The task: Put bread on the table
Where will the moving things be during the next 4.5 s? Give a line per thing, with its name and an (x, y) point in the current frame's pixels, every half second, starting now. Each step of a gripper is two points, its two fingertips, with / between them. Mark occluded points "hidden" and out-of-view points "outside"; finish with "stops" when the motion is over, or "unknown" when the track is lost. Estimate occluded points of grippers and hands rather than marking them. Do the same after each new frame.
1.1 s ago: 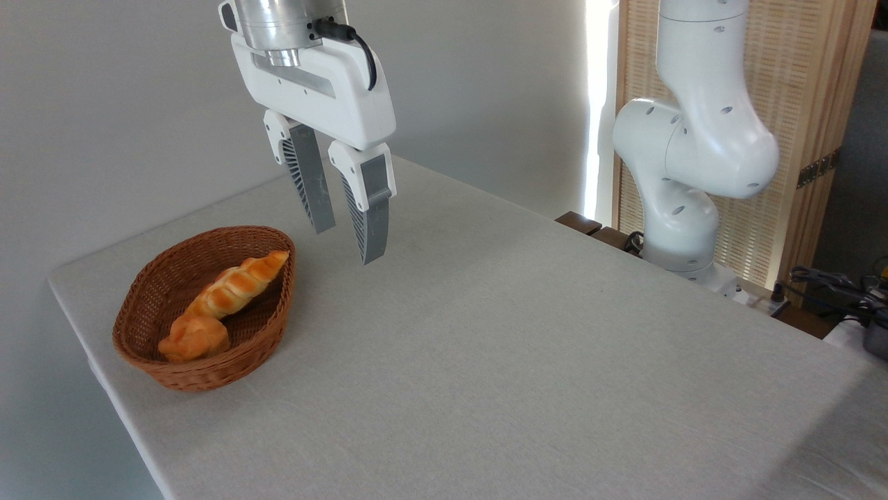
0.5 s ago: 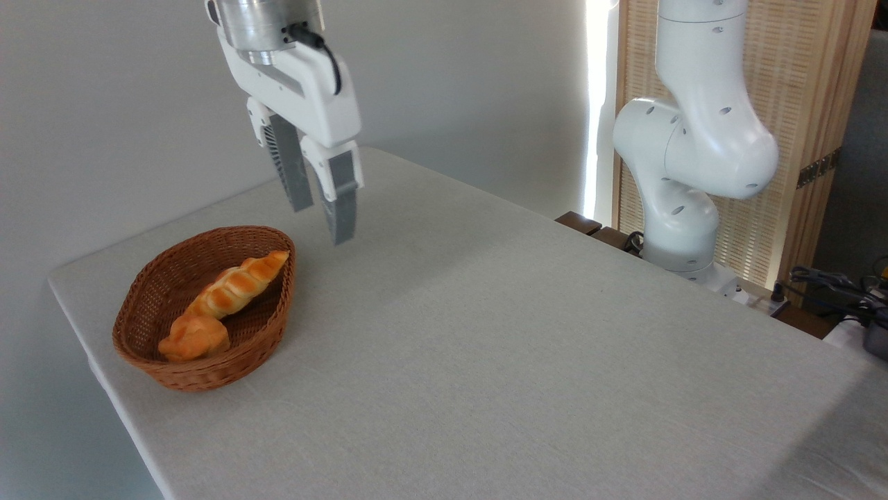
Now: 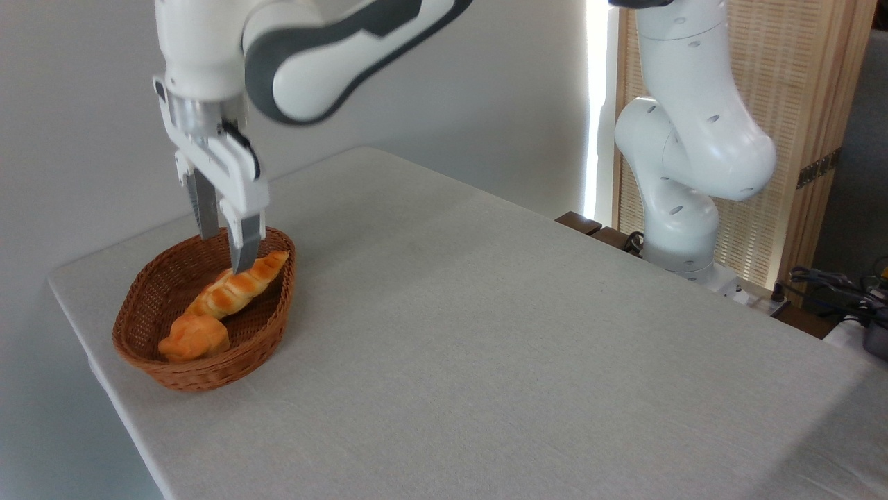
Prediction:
long golden croissant bread: (233, 289) (233, 289) (233, 289) (229, 285) (219, 271) (277, 244) (353, 245) (411, 269) (414, 276) (418, 282)
robot gripper: (209, 236)/(243, 269) (222, 268)/(247, 300) (229, 274)/(249, 300) (226, 273)/(241, 289) (212, 258)/(226, 274) (272, 233)/(282, 243) (343, 235)/(351, 245) (393, 256)/(401, 269) (353, 234)/(374, 258) (314, 212)/(347, 246)

